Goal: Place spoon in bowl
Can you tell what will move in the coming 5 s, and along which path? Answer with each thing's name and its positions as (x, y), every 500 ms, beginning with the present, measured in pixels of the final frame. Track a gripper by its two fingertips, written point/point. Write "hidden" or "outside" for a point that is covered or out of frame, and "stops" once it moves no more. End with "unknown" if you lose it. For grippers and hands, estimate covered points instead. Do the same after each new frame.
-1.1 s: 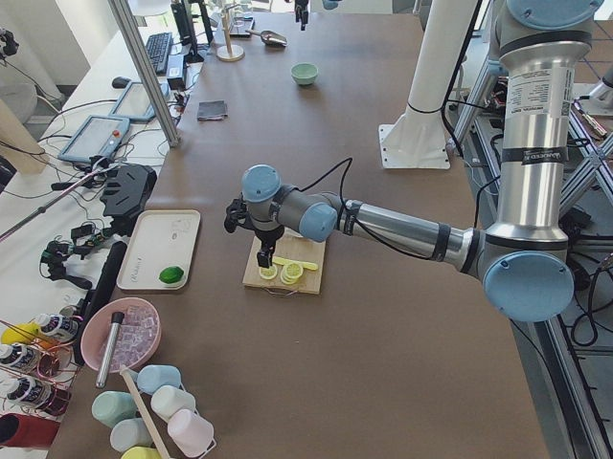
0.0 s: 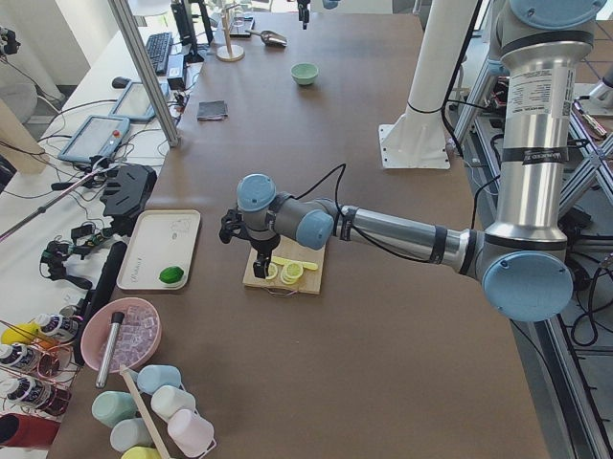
left gripper: (259, 278)/(262, 275) (254, 301)/(258, 298) (253, 317)/(255, 314) (258, 324)/(260, 320) (261, 325)/(263, 321) (259, 318)/(261, 314) (258, 294)/(261, 290) (258, 271)/(261, 267) (260, 256)/(262, 252) (263, 246)/(265, 242) (266, 236)/(268, 232)
right gripper: (304, 30)/(306, 28) (302, 20)/(304, 18) outside outside (306, 17)/(307, 16) outside outside (303, 31)/(305, 29) (302, 39)/(304, 37) (302, 52)/(304, 50) (301, 65)/(303, 63)

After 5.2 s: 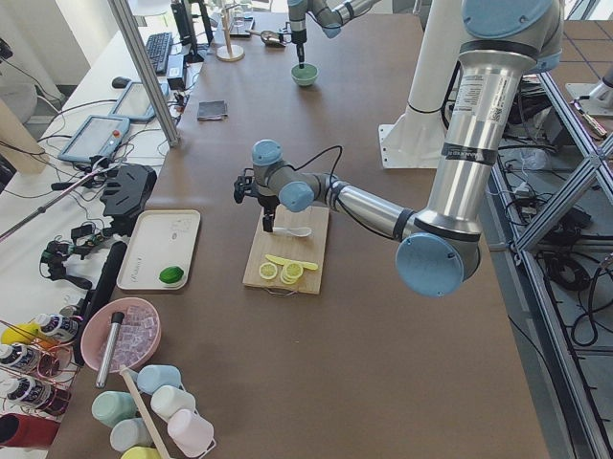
white spoon: (293, 231) (293, 229) (294, 217) (300, 192) (317, 142) (321, 126) hidden hidden (329, 132) stops
green bowl: (305, 74) (303, 91) (313, 115) (320, 132) hidden (319, 137) stops
left gripper: (267, 232)/(269, 229) (275, 235)/(277, 230) (277, 221)/(279, 217) (284, 195)/(286, 193) (303, 145)/(307, 143) (311, 134)/(315, 132) (302, 148)/(305, 146) (280, 181)/(284, 180) (246, 234)/(251, 235) (241, 269)/(247, 270) (241, 301)/(247, 302)
right gripper: (301, 69)/(303, 67) (302, 85)/(304, 83) (313, 109)/(314, 106) (319, 121)/(320, 119) (309, 104)/(310, 102) (296, 89)/(298, 87) (294, 81)/(296, 79) (290, 64)/(292, 62) (284, 39)/(286, 37) outside outside

